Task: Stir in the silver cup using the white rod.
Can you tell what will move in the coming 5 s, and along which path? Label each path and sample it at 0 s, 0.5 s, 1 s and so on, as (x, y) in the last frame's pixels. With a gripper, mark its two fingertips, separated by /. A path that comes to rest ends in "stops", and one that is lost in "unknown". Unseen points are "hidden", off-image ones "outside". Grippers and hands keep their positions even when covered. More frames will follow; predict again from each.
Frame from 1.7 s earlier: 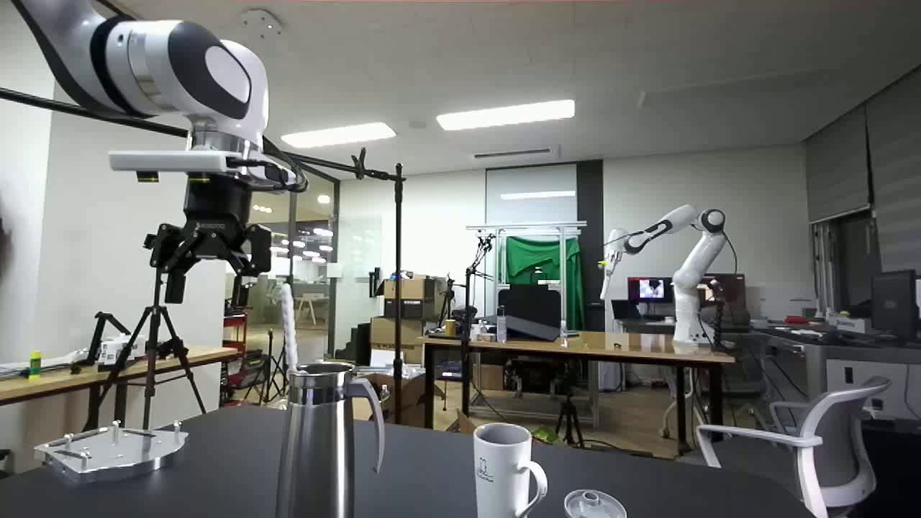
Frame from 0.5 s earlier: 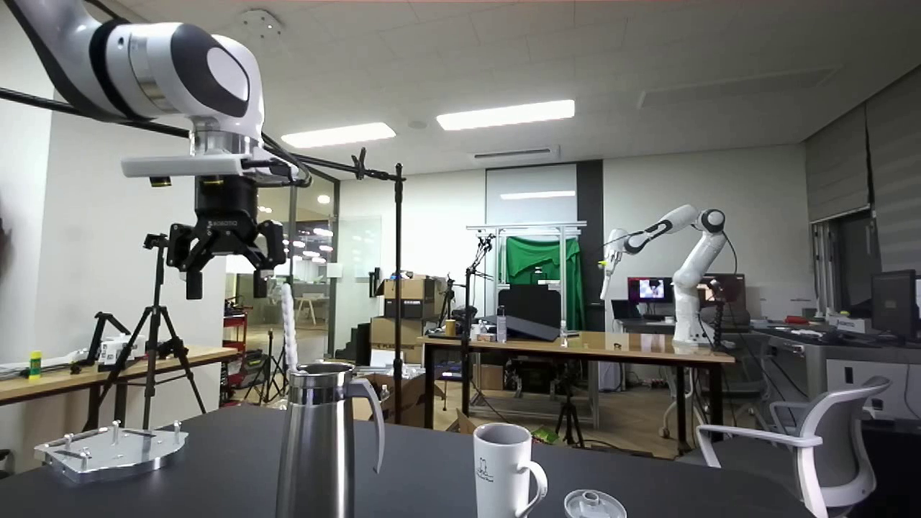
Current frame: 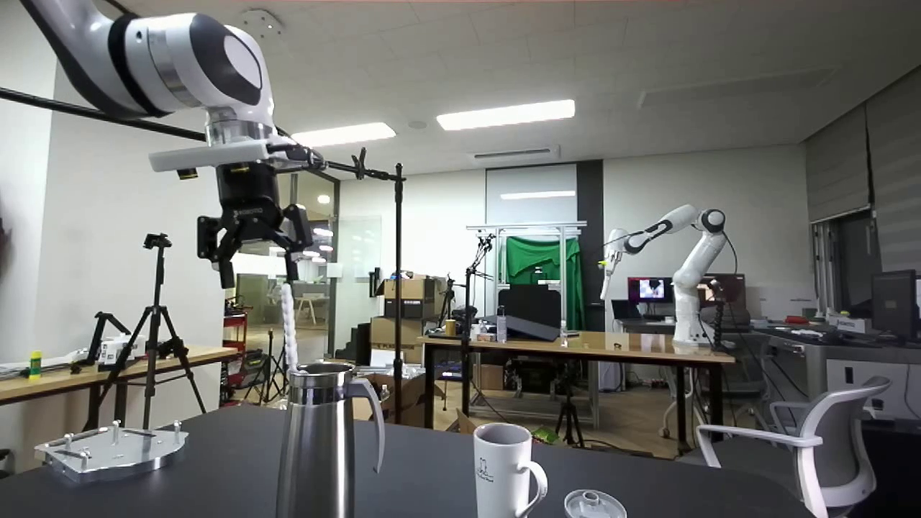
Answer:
white rod: (295, 387) (295, 387) (295, 387) (296, 387) (300, 381) (306, 341) (311, 326) (314, 360) (316, 374) (318, 362) (319, 342)
gripper: (291, 279)/(232, 287) (319, 279)/(258, 290) (312, 305)/(259, 315) (300, 318)/(278, 322) (296, 317)/(287, 318) (304, 273)/(295, 274) (307, 242)/(298, 243) (314, 309)/(305, 309) (308, 279)/(299, 279) (313, 239)/(304, 239) (319, 315)/(310, 314)

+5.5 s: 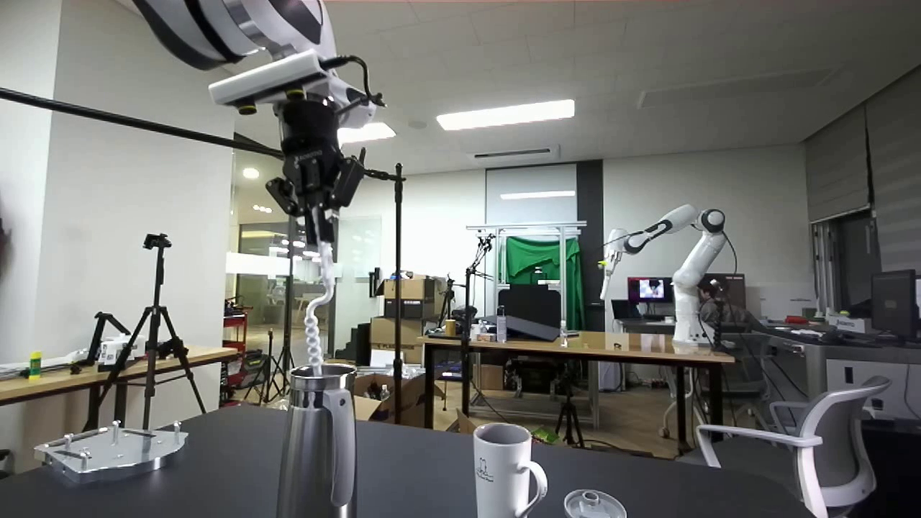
white rod: (317, 311) (320, 314) (325, 380) (328, 330) (332, 344) (333, 370) (339, 360) (341, 360) (355, 362) (359, 363) (364, 369)
tall silver cup with handle: (318, 459) (318, 459) (318, 459) (327, 453) (344, 444) (339, 436) (334, 435) (337, 435) (348, 433) (352, 430) (359, 428)
gripper: (327, 242)/(317, 245) (322, 248)/(313, 250) (328, 318)/(319, 318) (337, 244)/(328, 246) (327, 278)/(319, 277) (332, 317)/(323, 316) (352, 297)/(343, 297) (352, 297)/(344, 298) (363, 300)/(355, 300) (361, 299)/(352, 300) (365, 310)/(357, 311)

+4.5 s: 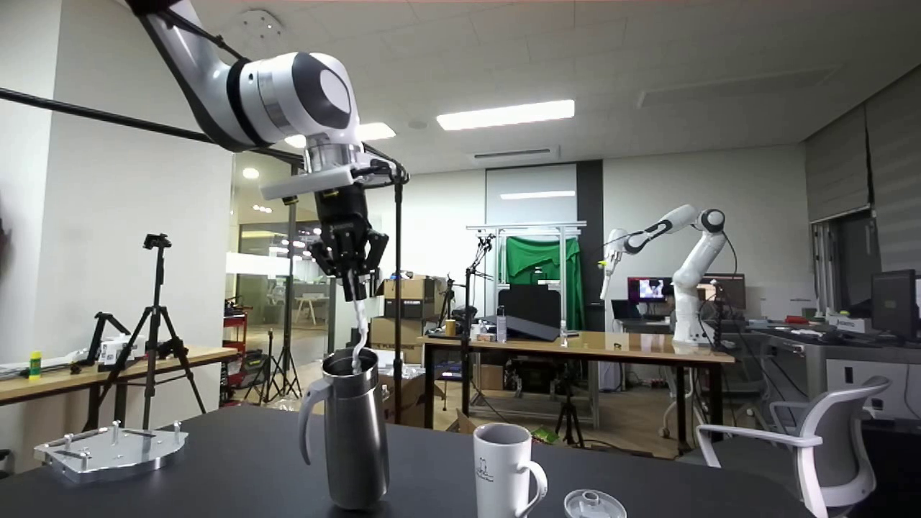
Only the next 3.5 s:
white rod: (358, 363) (363, 368) (368, 367) (370, 334) (373, 315) (378, 362) stops
tall silver cup with handle: (351, 430) (359, 429) (364, 427) (376, 429) (390, 430) stops
gripper: (361, 299)/(353, 300) (364, 309)/(357, 310) (369, 306)/(361, 307) (369, 263)/(360, 265) (364, 241)/(356, 243) (374, 297)/(366, 298) (381, 318)/(373, 318) (382, 294)/(374, 294)

